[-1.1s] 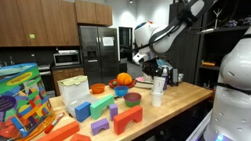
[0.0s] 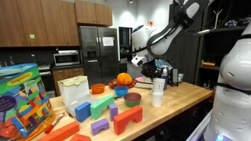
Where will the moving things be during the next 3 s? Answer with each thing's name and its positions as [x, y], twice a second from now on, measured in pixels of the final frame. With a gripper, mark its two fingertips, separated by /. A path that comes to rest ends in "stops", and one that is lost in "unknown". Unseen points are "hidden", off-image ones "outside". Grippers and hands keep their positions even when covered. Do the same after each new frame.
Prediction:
white paper cup: [158, 87] [157, 94] stops
gripper: [153, 81]/[155, 81] [149, 81]/[158, 81] [142, 76]/[154, 77] [136, 71]/[146, 76] [133, 74]/[142, 80] [131, 76]/[139, 81] [129, 74]/[137, 80]

